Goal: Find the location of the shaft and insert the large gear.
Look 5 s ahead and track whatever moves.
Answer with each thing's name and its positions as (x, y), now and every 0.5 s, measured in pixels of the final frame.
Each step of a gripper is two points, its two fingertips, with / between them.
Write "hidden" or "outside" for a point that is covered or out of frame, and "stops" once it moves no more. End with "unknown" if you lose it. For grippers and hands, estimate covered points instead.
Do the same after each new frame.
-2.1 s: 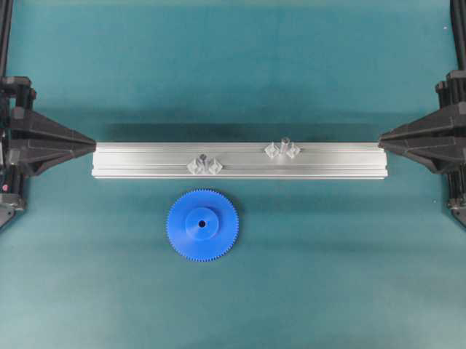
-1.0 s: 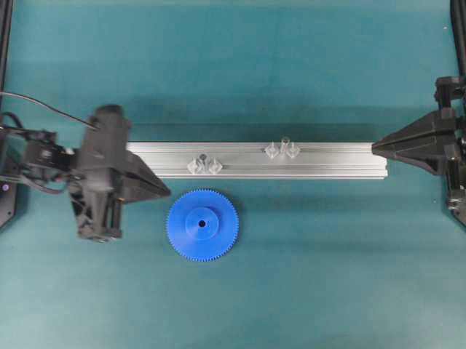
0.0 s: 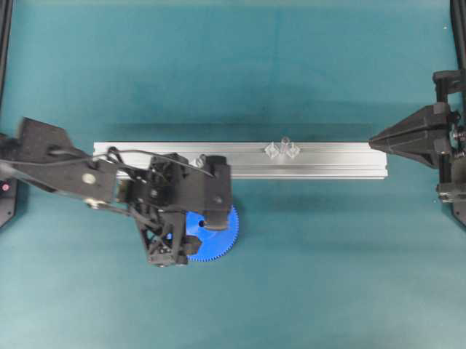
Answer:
large blue gear: (202, 225) (202, 225) (202, 225) (202, 225) (202, 225) (202, 225) (202, 225) (208, 219) (221, 206) (234, 193) (259, 168)
left gripper: (205, 193)/(202, 244) (205, 198)/(202, 247) (206, 197)/(203, 245) (206, 199)/(203, 244) (206, 203)/(203, 242) (204, 207)/(202, 241) (204, 208)/(202, 241) (210, 202)/(207, 235) (222, 189)/(220, 222) (234, 176)/(232, 209) (259, 150)/(257, 184)
right gripper: (368, 140)/(368, 145) (376, 137)/(376, 143) (381, 138)/(381, 143) (385, 138)/(385, 143) (387, 138)/(387, 143) (389, 139)/(389, 144) (391, 139)/(391, 144) (393, 139)/(393, 144) (395, 138)/(395, 143) stops

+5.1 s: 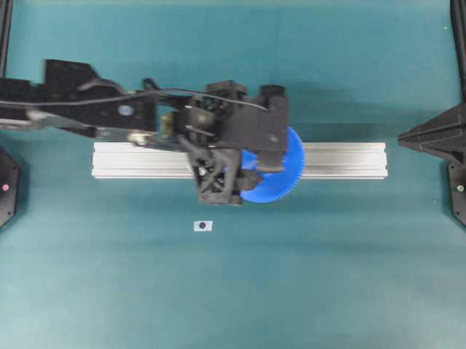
large blue gear: (265, 163) (286, 148) (287, 145) stops
left gripper: (265, 145)/(263, 179) (287, 130)/(285, 164) (288, 127)/(286, 160) (289, 122)/(287, 155) (291, 122)/(288, 154) (293, 121)/(291, 154) (295, 120)/(295, 153) (291, 121)/(290, 153) stops

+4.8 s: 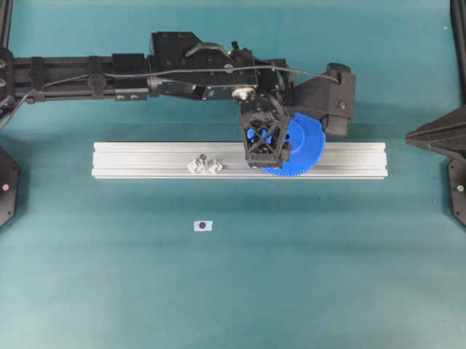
left gripper: (288, 119)/(286, 153) (289, 117)/(287, 154) (289, 115)/(287, 155) (288, 113)/(286, 157) (287, 111)/(285, 158) (270, 104)/(267, 153) (252, 97)/(250, 148) (221, 103)/(221, 156) (198, 110)/(200, 161) (172, 119)/(176, 165) (151, 121)/(152, 167)

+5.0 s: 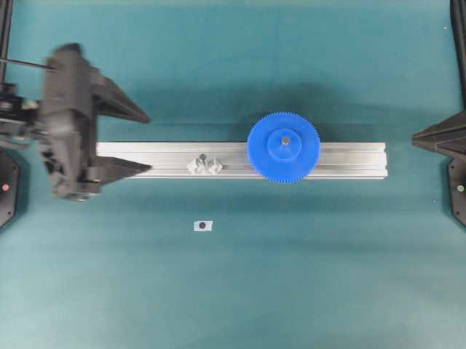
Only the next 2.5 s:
left gripper: (151, 121)/(152, 167) (138, 117)/(140, 164) (140, 119)/(141, 167) stops

